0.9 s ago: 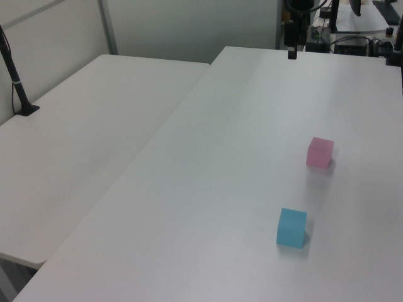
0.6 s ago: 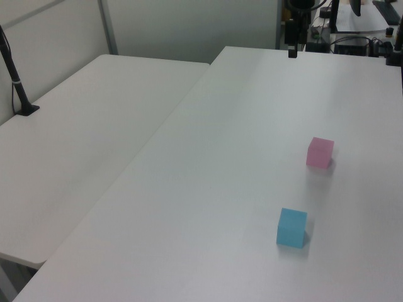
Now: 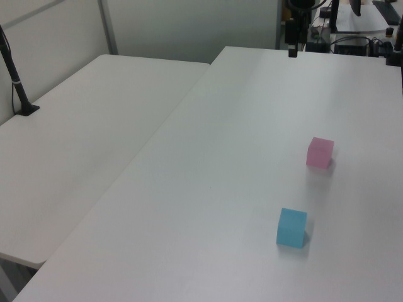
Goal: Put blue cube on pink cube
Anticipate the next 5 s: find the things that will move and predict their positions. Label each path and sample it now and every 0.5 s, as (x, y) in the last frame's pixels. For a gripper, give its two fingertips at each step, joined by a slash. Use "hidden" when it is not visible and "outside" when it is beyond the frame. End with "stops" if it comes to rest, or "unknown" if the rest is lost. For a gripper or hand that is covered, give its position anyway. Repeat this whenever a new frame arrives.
blue cube: (292, 228) (292, 228) (292, 228) (292, 228) (292, 228) (292, 228) (292, 228) (290, 228) (290, 217) (304, 161) (303, 136)
gripper: (303, 45)/(293, 58) (299, 55)/(291, 69) (310, 81)/(303, 99) (309, 133)/(304, 154) (296, 179)/(290, 202) (297, 199)/(292, 225) (296, 211)/(291, 237) (297, 225)/(293, 243) (294, 217)/(290, 235) (310, 156)/(306, 173) (309, 134)/(305, 151)

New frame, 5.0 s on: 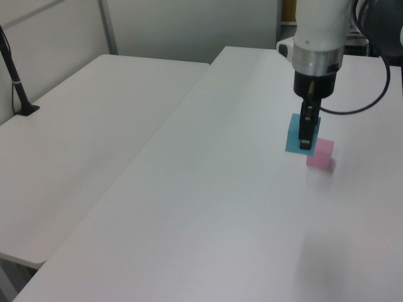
blue cube: (303, 135) (302, 94) (312, 88) (319, 112) (323, 124) (324, 129) (324, 133) stops
gripper: (309, 132)/(305, 148) (306, 94)/(302, 106) (320, 87)/(314, 98) (325, 112)/(320, 123) (329, 125)/(323, 135) (330, 128)/(325, 139) (330, 132)/(324, 142) (332, 129)/(324, 145) (332, 128)/(324, 143) (338, 94)/(329, 109) (326, 54)/(317, 67)

